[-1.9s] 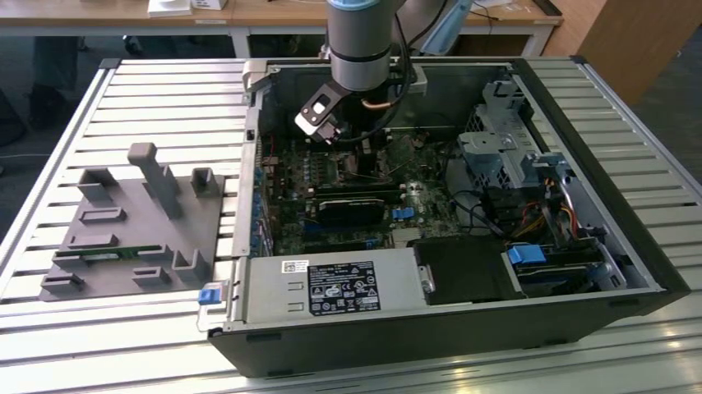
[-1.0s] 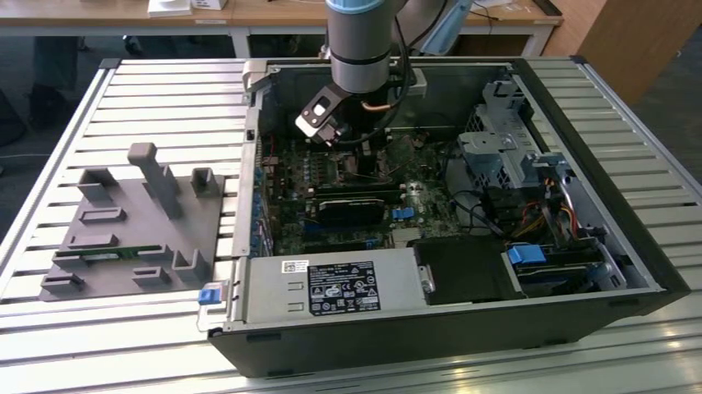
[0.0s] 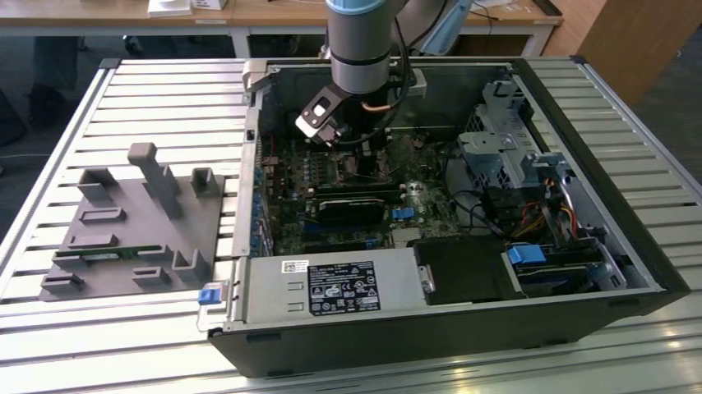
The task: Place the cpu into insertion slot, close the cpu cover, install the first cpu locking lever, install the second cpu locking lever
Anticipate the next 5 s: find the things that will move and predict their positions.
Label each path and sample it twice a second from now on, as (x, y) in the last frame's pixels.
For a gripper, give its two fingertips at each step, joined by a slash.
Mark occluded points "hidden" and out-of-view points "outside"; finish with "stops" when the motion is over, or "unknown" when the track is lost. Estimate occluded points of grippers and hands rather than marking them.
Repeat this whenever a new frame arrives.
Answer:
gripper: (363, 178)/(360, 159) (363, 179)/(359, 158) (363, 179)/(359, 157) (363, 179)/(359, 157) (363, 179)/(359, 157) (363, 180)/(359, 155) (364, 179)/(359, 154) (364, 177)/(359, 151) (363, 172)/(360, 154) (362, 168)/(360, 157) (362, 163)/(361, 161)

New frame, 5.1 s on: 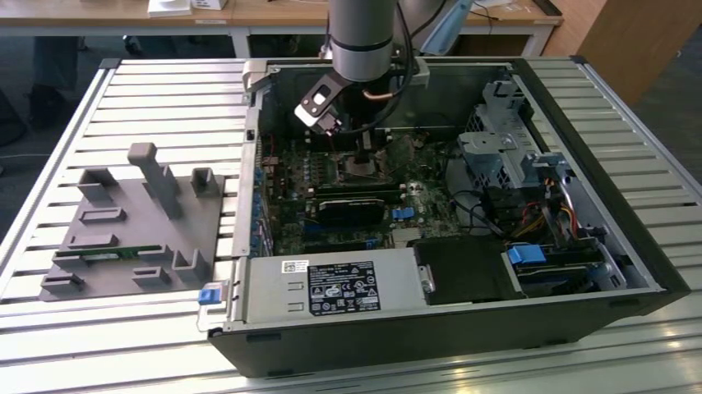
gripper: (362, 162)/(361, 161) (362, 161)/(362, 161) (362, 160)/(362, 160) (362, 160)/(362, 159) (362, 159)/(362, 159) (362, 158)/(362, 157) (362, 156)/(362, 155) (362, 155)/(362, 155) (364, 155)/(364, 155) (365, 153)/(365, 153) (366, 145)/(366, 145)

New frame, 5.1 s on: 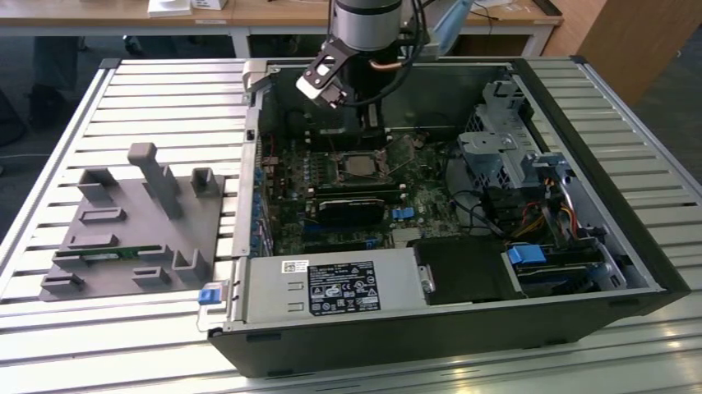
gripper: (367, 144)/(367, 143) (369, 142)/(369, 142) (373, 142)/(373, 142) (376, 142)/(375, 142) (380, 142)/(380, 142) (384, 142)/(383, 141) (384, 140)/(384, 140) (384, 139)/(384, 139) (388, 139)/(388, 138) (394, 139)/(394, 138) (396, 138)/(396, 138)

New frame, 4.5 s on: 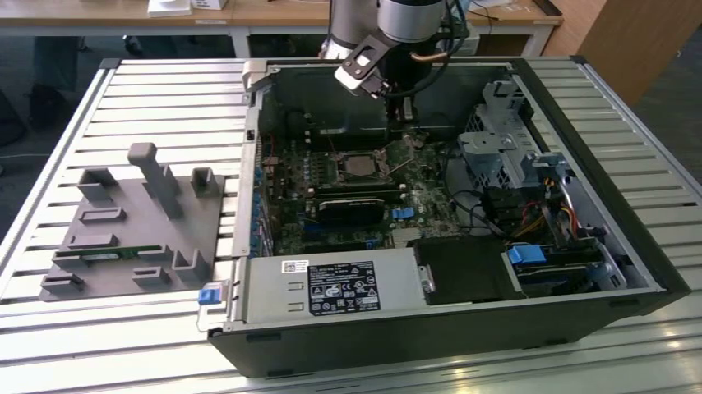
gripper: (394, 139)/(394, 138) (396, 138)/(396, 138) (401, 139)/(400, 138) (406, 139)/(406, 139) (410, 140)/(410, 139) (415, 140)/(415, 140) (420, 140)/(419, 140) (423, 140)/(423, 140) (424, 142)/(424, 142) stops

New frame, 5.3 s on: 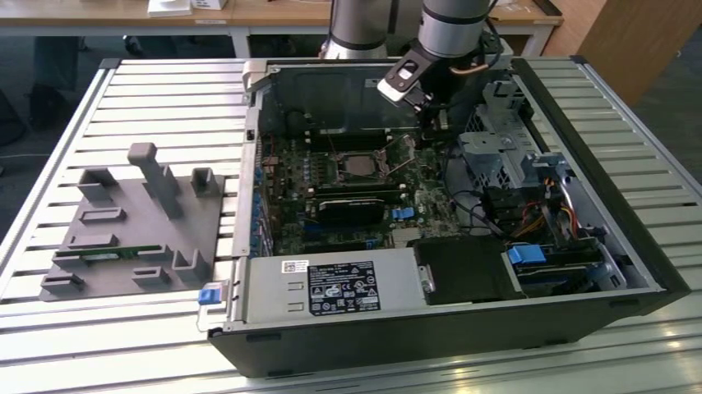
gripper: (423, 146)/(423, 146) (422, 146)/(422, 146) (420, 146)/(420, 146) (420, 146)/(420, 146) (419, 146)/(419, 146) (418, 146)/(418, 146) (416, 146)/(415, 146) (413, 146)/(413, 146) (409, 147)/(409, 146) stops

